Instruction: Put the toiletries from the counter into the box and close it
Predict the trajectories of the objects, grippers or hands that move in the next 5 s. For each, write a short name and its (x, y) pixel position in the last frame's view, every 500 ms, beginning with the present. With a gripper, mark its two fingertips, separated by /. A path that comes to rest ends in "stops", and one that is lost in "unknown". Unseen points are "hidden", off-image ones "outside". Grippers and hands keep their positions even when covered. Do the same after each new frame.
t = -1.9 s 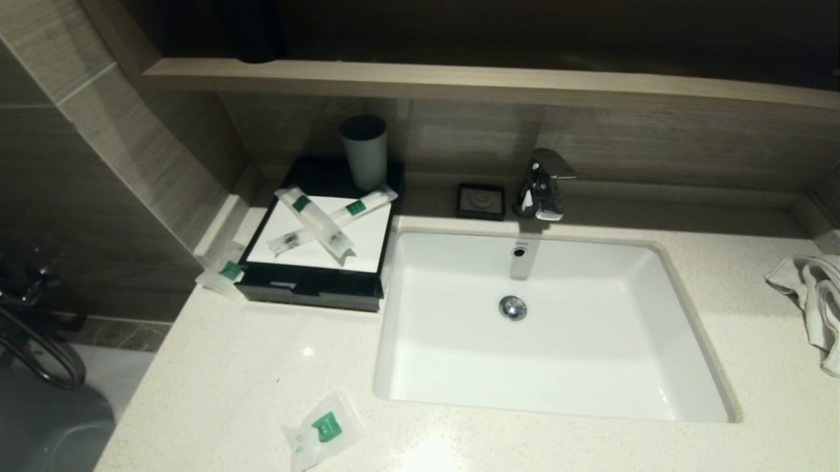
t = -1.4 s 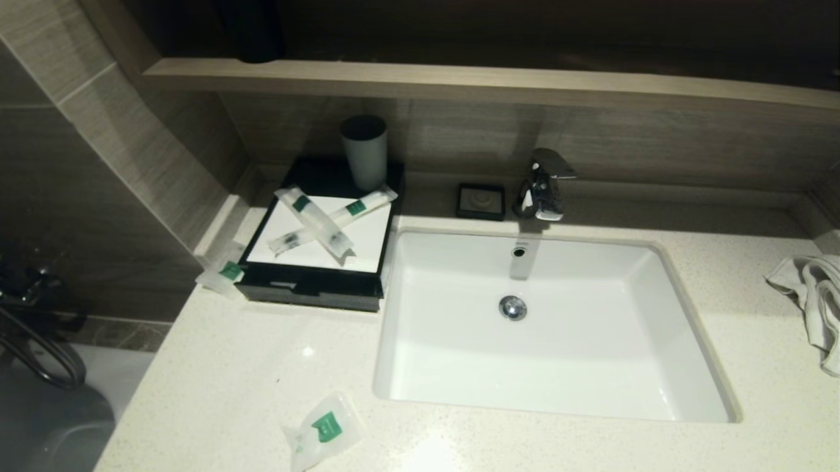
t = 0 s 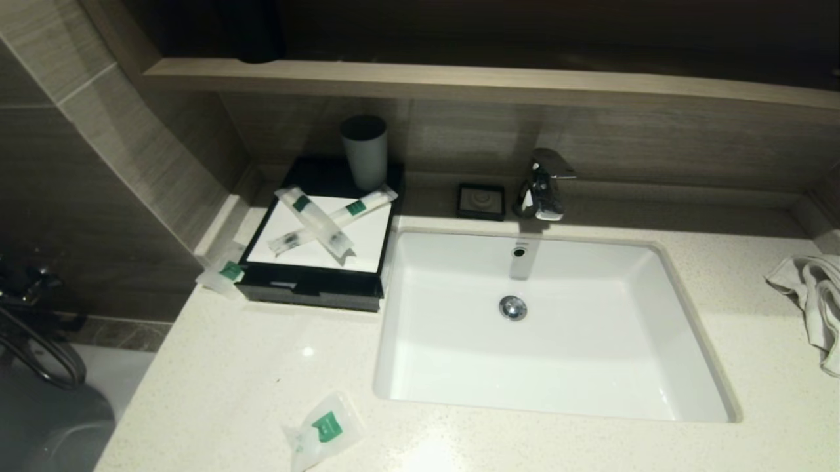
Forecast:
robot's left gripper: outside outside outside (61, 287)/(63, 287) (169, 266)/(171, 267) (233, 265)/(235, 265) (266, 272)/(267, 272) (278, 289)/(280, 289) (284, 289)/(286, 289) (288, 292)/(290, 292) (292, 292)/(293, 292)

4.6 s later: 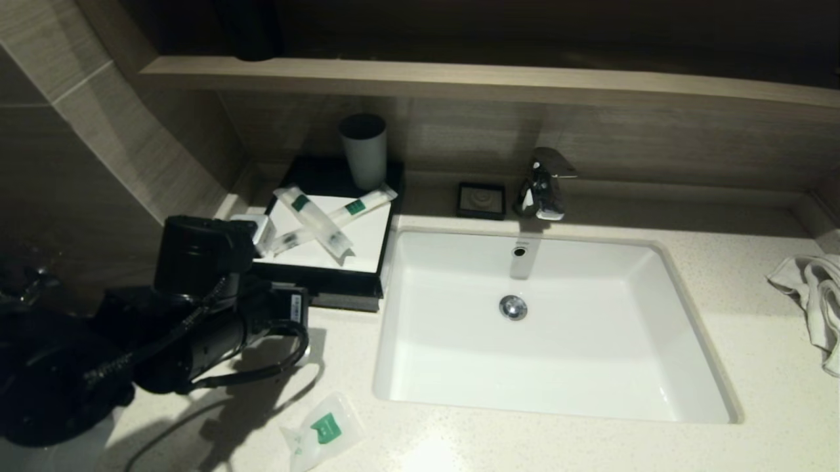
black box drawer: (322, 254) (322, 254) (322, 254) (322, 254) (322, 254) (322, 254) (322, 254) (322, 254) (322, 254) (318, 262) (314, 275)
robot's left gripper: (289, 292)/(291, 292) (292, 292)/(294, 292) (296, 291)/(298, 291) (299, 292)/(300, 292) (303, 289)/(304, 289) (304, 287)/(306, 287) (306, 286)/(308, 286) (309, 286)/(311, 286) (312, 286)/(314, 286) (311, 292)/(313, 292) (304, 302)/(306, 302)

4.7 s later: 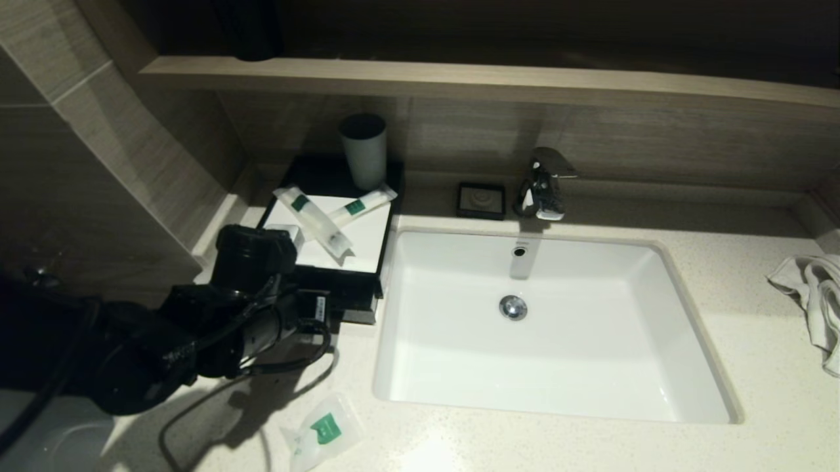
black box drawer: (316, 267) (311, 281) (306, 294) (302, 307) (298, 319) stops
robot's left gripper: (309, 298)/(310, 298) (299, 305)/(301, 306) (285, 326)/(286, 327) (274, 344)/(276, 344) (266, 354)/(267, 355) (271, 332)/(273, 333) (283, 327)/(285, 327) (280, 343)/(281, 343) (270, 353)/(271, 353) (264, 359)/(266, 359) (261, 354)/(263, 355)

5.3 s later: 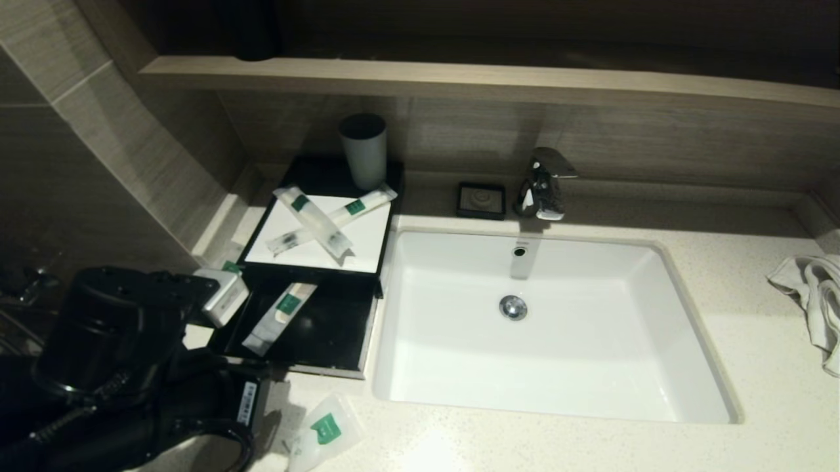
robot's left gripper: (263, 366)/(265, 367) (275, 400)/(277, 400) (276, 427)/(277, 428) (271, 434)/(297, 452) (272, 423)/(323, 458) (273, 423)/(331, 465) (273, 421)/(333, 468) (276, 416)/(334, 467) (276, 414)/(333, 469) (276, 414)/(333, 470) (293, 430)/(314, 451)

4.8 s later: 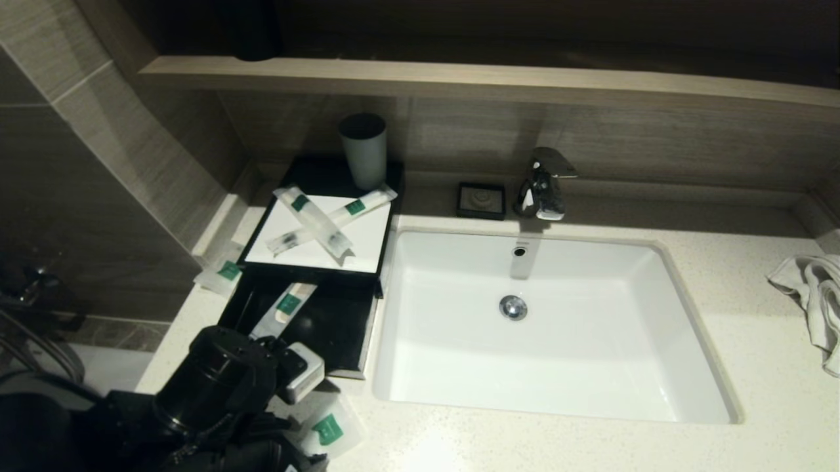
small white sachet with green label: (325, 433) (322, 429) (319, 426) (300, 365) (290, 312) (292, 303) (299, 299) (320, 302) (331, 306) (338, 303) (340, 303)
robot's left gripper: (286, 424)/(321, 458) (302, 440)/(304, 441) (298, 435)/(299, 437) (276, 382)/(278, 384) (267, 320)/(269, 321) (273, 315)/(275, 315) (280, 312)/(281, 312) (302, 313)/(304, 313) (313, 318)/(314, 319) (321, 311)/(322, 312) (323, 310)/(325, 310)

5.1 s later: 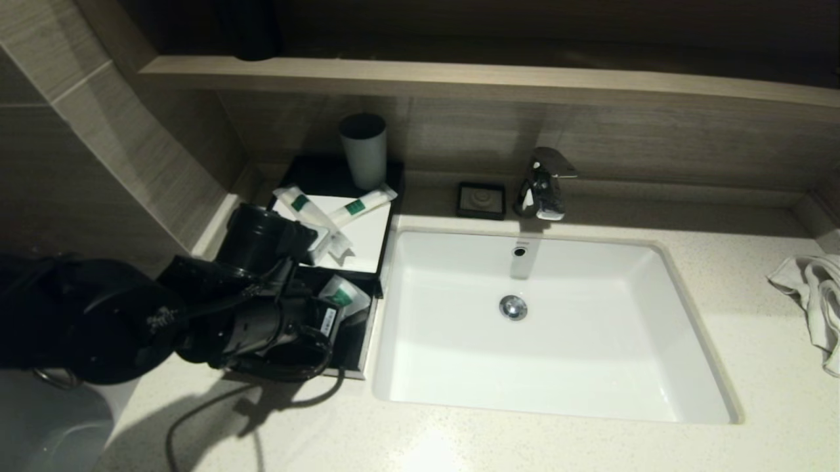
robot's left gripper: (322, 310)/(324, 310) (311, 321)/(312, 322) (316, 317)/(317, 318) (325, 312)/(326, 313) (333, 297)/(335, 297) (337, 299)/(338, 299) (335, 297)/(341, 298) (313, 287)/(356, 298) (279, 269)/(342, 282) (213, 241)/(253, 243) (193, 241)/(195, 241)

